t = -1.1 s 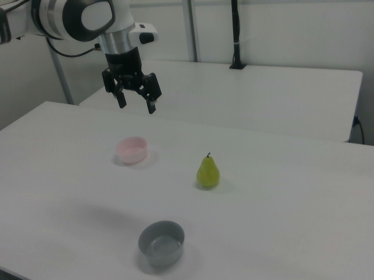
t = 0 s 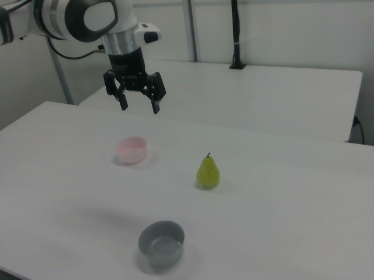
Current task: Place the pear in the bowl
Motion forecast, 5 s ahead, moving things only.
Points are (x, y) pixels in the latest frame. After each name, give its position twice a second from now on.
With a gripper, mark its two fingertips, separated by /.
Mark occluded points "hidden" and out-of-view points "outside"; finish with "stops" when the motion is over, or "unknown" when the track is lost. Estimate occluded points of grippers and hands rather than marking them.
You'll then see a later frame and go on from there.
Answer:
green pear: (208, 173) (208, 173) (208, 173) (208, 173) (209, 173) (210, 174) (210, 172) (198, 158) (187, 144) (155, 127) (139, 121)
gripper: (156, 112)/(127, 109) (176, 119)/(144, 120) (203, 134)/(174, 134) (213, 147)/(187, 145) (220, 159)/(195, 157) (221, 165)/(200, 163) (218, 167)/(205, 166) (216, 162)/(203, 162) (196, 138)/(182, 138) (162, 119)/(148, 118) (139, 108)/(126, 106)

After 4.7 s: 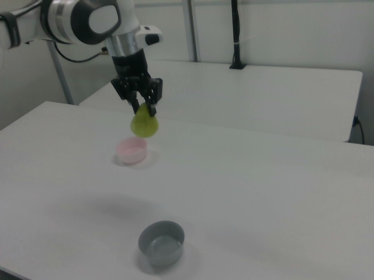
green pear: (144, 121) (137, 121) (129, 120) (123, 121) (126, 130) (129, 140) (130, 142) stops
gripper: (153, 114)/(140, 113) (133, 107)/(120, 104) (134, 104)/(121, 101) (129, 117)/(117, 115) (131, 130)/(121, 128) (134, 134)/(123, 132) (136, 138)/(122, 135) (138, 130)/(118, 126) (137, 118)/(116, 114) (133, 114)/(112, 108) (132, 115)/(111, 105)

